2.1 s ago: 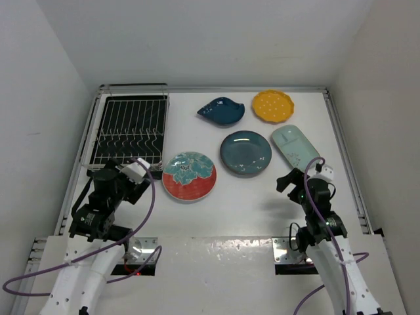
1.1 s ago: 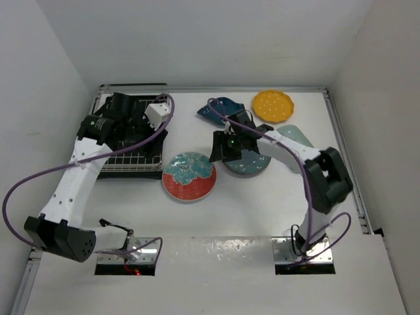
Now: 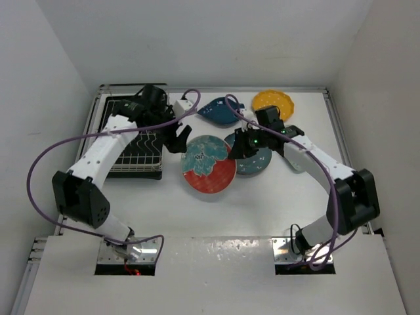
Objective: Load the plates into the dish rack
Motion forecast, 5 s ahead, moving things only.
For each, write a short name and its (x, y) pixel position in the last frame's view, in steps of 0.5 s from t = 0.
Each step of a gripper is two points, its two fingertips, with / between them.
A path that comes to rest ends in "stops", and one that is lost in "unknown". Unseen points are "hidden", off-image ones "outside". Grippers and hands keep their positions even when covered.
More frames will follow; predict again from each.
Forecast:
red and teal floral plate: (209, 164) (208, 158) (185, 133) (125, 94) (96, 126) (88, 115) (82, 124) (91, 132) stops
dark teal round plate: (245, 152) (245, 152) (245, 152) (245, 152) (245, 152) (245, 152) (245, 152) (245, 152) (245, 152) (244, 152) (231, 148)
left gripper: (184, 152)/(171, 152) (190, 146)/(184, 145) (168, 125)/(166, 124) (111, 94)/(108, 93) (95, 117)/(91, 116) (85, 108)/(81, 107) (78, 117)/(75, 117) (85, 127)/(81, 127) (86, 119)/(71, 118) (103, 115)/(86, 113) (138, 122)/(122, 118)
right gripper: (228, 156)/(231, 158) (228, 148)/(231, 150) (221, 135)/(235, 142) (224, 124)/(239, 131) (221, 118)/(237, 125) (220, 117)/(236, 124) (220, 118)/(236, 125) (221, 119)/(237, 125) (238, 126)/(253, 130) (258, 154)/(271, 161) (249, 154)/(252, 156)

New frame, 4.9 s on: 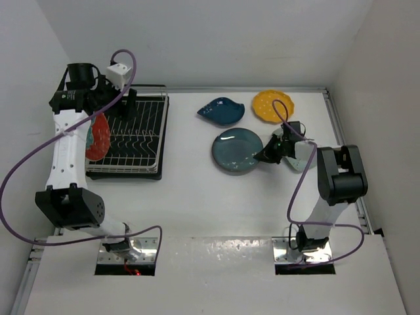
dark teal round plate: (238, 150) (206, 144) (191, 134) (141, 104) (101, 108) (96, 118) (97, 123) (90, 118) (91, 127) (94, 133) (96, 133)
left gripper: (130, 120)/(113, 116) (172, 130)/(157, 130) (171, 127)/(166, 127) (124, 103)/(121, 103) (95, 107)/(92, 107) (94, 116)/(90, 115) (96, 121)/(93, 121) (92, 117)/(89, 116) (91, 123)/(88, 123) (88, 133)/(85, 133) (90, 139)/(78, 137)
right gripper: (254, 157)/(257, 159) (228, 141)/(231, 143) (213, 132)/(216, 134) (209, 120)/(222, 127) (210, 120)/(226, 127) (217, 132)/(232, 139) (218, 132)/(233, 140) stops

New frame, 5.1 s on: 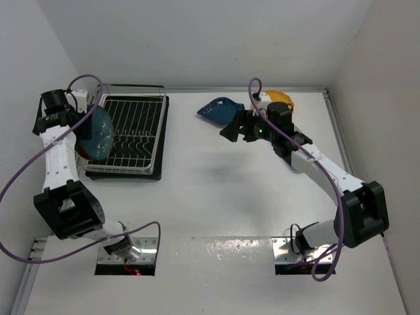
yellow dotted plate: (273, 106) (273, 106) (273, 106) (273, 106) (273, 106) (273, 106) (273, 106) (272, 105) (271, 102) (272, 108) (280, 115)
left gripper: (91, 139)/(77, 138) (65, 117)/(48, 118) (56, 153)/(40, 155) (69, 163)/(57, 164) (72, 164)/(60, 165) (61, 149)/(45, 151) (56, 134)/(39, 136) (60, 131)/(43, 133) (60, 130)/(43, 132) (82, 121)/(65, 120) (134, 113)/(116, 111)
right gripper: (220, 133)/(235, 141) (218, 131)/(234, 139) (215, 128)/(231, 135) (216, 131)/(232, 137) (220, 131)/(236, 138) (258, 110)/(272, 116) (279, 103)/(289, 109) (283, 103)/(289, 108) (285, 106)/(288, 109) (286, 105)/(289, 107) (279, 90)/(283, 94)

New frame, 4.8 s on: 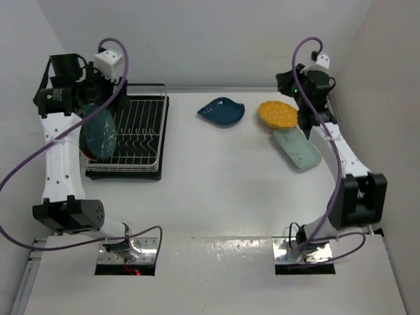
yellow dotted plate: (280, 115) (280, 114) (280, 114) (278, 110) (278, 113) (271, 123) (253, 146) (248, 148) (246, 149) (237, 161) (227, 170)
left gripper: (125, 111)/(107, 108) (152, 118)/(135, 116) (166, 124)/(151, 123) (161, 125)/(146, 123) (159, 125)/(144, 123) (168, 127)/(154, 126) (195, 138)/(182, 135) (211, 150)/(200, 144) (213, 150)/(202, 144) (214, 158)/(204, 151) (212, 165)/(205, 159)
right gripper: (278, 88)/(281, 91) (279, 93)/(286, 98) (290, 111)/(301, 119) (292, 116)/(297, 120) (294, 119)/(297, 122) (289, 125)/(292, 127) (271, 133)/(273, 136) (265, 151)/(276, 158) (266, 152)/(270, 155) (257, 163)/(260, 165) (247, 171)/(251, 173)

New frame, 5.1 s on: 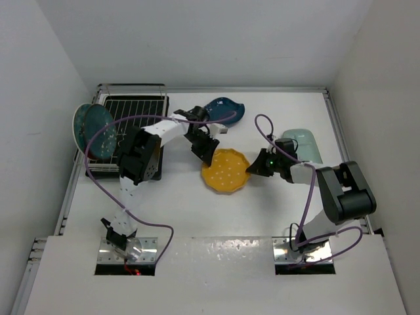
yellow dotted plate: (226, 170) (217, 170) (199, 135) (133, 96) (113, 113) (102, 114) (103, 121) (111, 136) (116, 138) stops
left gripper: (210, 165)/(205, 161) (202, 157)/(200, 155) (181, 125)/(178, 123) (127, 98)/(123, 97) (119, 115)/(116, 113) (119, 119)/(116, 117) (119, 125)/(116, 123) (122, 133)/(119, 132) (126, 133)/(117, 131) (124, 122)/(109, 117) (132, 129)/(117, 123)
right gripper: (246, 171)/(249, 173) (236, 164)/(249, 169) (234, 156)/(249, 161) (234, 156)/(249, 162) (235, 159)/(249, 165) (235, 160)/(250, 167) (236, 161)/(250, 167) (236, 160)/(251, 167) (238, 160)/(253, 167) (249, 146)/(264, 155) (304, 139)/(315, 147)

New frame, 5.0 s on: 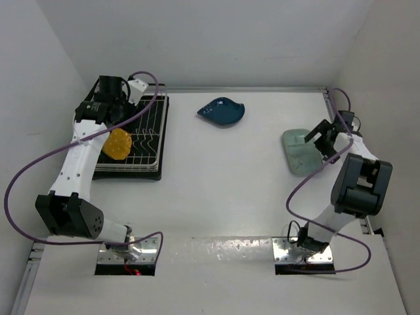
pale green rectangular plate: (302, 152) (302, 152) (277, 151) (247, 148) (204, 134) (196, 134) (197, 135) (187, 135) (162, 117) (123, 110) (113, 127)
left gripper: (132, 129)/(117, 123) (131, 130)/(117, 124) (145, 132)/(130, 127) (162, 134)/(148, 131) (183, 140)/(169, 136) (177, 134)/(162, 131) (183, 144)/(168, 140) (174, 136)/(170, 134) (150, 115)/(146, 114) (119, 109)/(116, 108) (119, 123)/(116, 122)
right gripper: (304, 139)/(316, 147) (308, 145)/(318, 153) (285, 151)/(291, 156) (258, 153)/(261, 155) (215, 138)/(219, 140) (208, 135)/(211, 137) (209, 135)/(212, 137) (199, 139)/(202, 141) (189, 124)/(197, 131) (194, 124)/(202, 132) (198, 125)/(206, 133)

